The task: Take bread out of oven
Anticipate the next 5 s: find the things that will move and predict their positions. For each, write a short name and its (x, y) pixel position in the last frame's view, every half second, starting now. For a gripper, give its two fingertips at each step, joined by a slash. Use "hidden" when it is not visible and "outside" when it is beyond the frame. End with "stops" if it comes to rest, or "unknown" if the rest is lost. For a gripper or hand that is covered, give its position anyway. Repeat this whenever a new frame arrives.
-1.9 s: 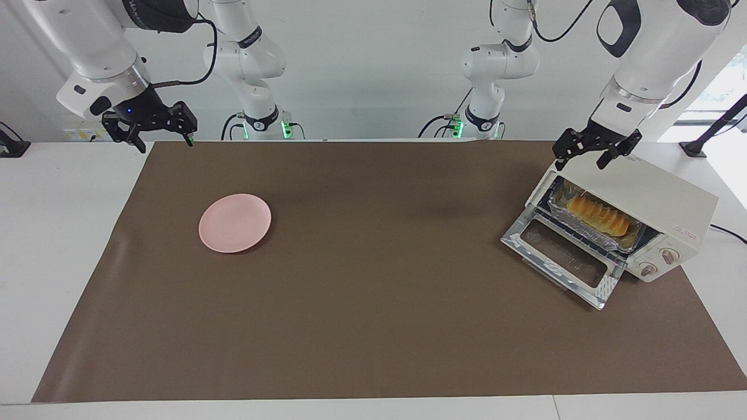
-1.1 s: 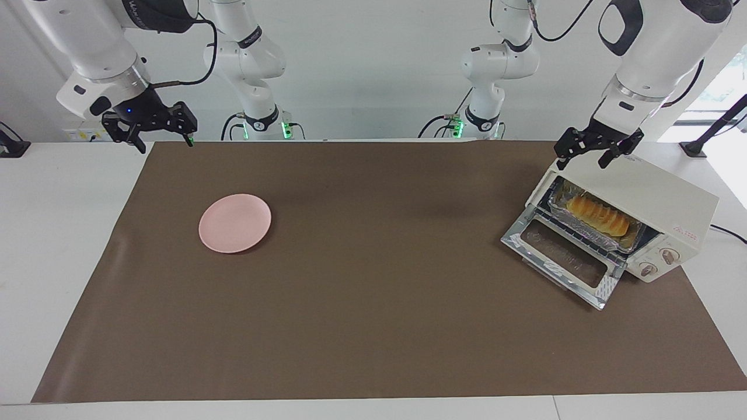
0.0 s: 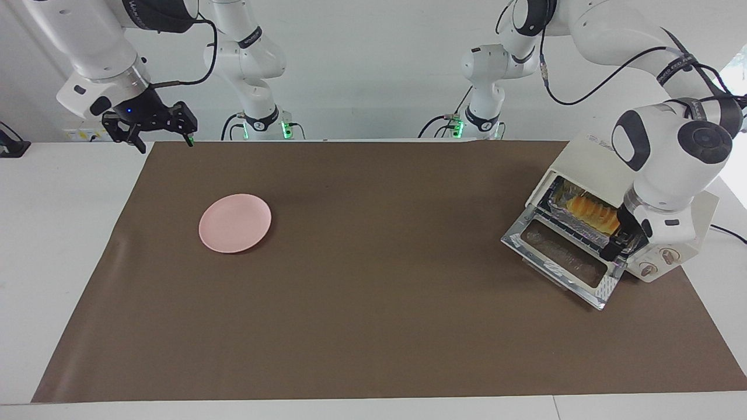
yellow ridged bread loaf: (598, 216) (598, 216) (598, 213) (599, 212) (599, 212) (593, 219) (561, 236) (515, 238) (468, 237) (421, 236) (417, 236)
aluminium foil tray: (594, 216) (594, 216) (595, 214) (595, 213) (595, 213) (590, 217) (558, 232) (512, 233) (465, 232) (418, 231) (413, 231)
robot's left gripper: (606, 257)/(626, 231) (605, 265)/(617, 236) (580, 261)/(591, 232) (590, 258)/(602, 228) (578, 252)/(592, 224) (581, 248)/(588, 234) (556, 250)/(556, 250) (431, 250)/(431, 250) (389, 236)/(390, 236) (389, 232)/(402, 230) (505, 216)/(537, 203)
robot's right gripper: (145, 149)/(189, 143) (145, 149)/(189, 143) (145, 149)/(189, 143) (145, 149)/(189, 143) (145, 149)/(189, 143) (145, 149)/(189, 143) (145, 149)/(189, 143) (145, 149)/(189, 143) (148, 148)/(192, 142) (147, 147)/(191, 141) (178, 158)/(221, 152)

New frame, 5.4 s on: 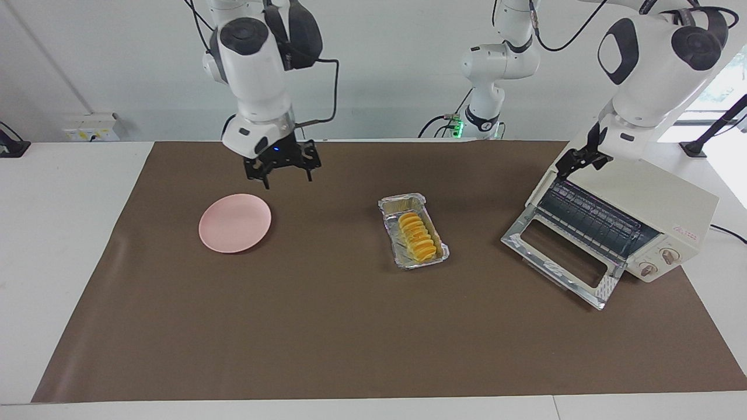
yellow ridged bread loaf: (417, 236) (417, 236) (417, 236) (417, 236) (415, 237) (367, 255) (291, 284) (256, 300) (252, 304) stops
aluminium foil tray: (413, 231) (413, 231) (413, 231) (413, 231) (412, 231) (363, 247) (282, 276) (244, 293) (240, 297) stops
robot's left gripper: (562, 179)/(595, 168) (561, 160)/(595, 151) stops
robot's right gripper: (266, 185)/(305, 178) (360, 224)/(393, 218) (372, 245)/(404, 240) (381, 246)/(401, 243) (390, 246)/(390, 246) (347, 253)/(347, 253) (250, 290)/(251, 290) (219, 305)/(220, 305) (218, 308)/(219, 308) (202, 291)/(231, 288) (214, 292)/(252, 288)

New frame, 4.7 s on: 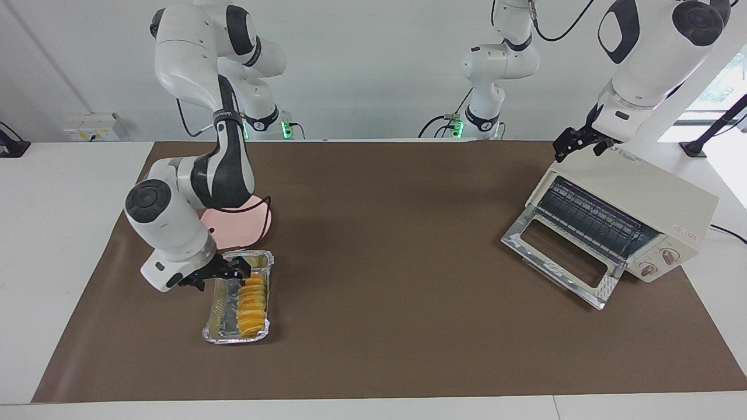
yellow ridged bread loaf: (251, 304) (251, 304) (250, 305) (245, 304) (236, 287) (230, 260) (235, 226) (242, 220) stops
robot's right gripper: (204, 288)/(242, 283) (217, 294)/(254, 291) (224, 298)/(259, 298) (235, 301)/(249, 301) (230, 293)/(236, 293) (222, 251)/(228, 252) (231, 218)/(236, 218) (240, 214)/(244, 214) (240, 216)/(249, 216) (213, 199)/(246, 198) (174, 164)/(215, 158)

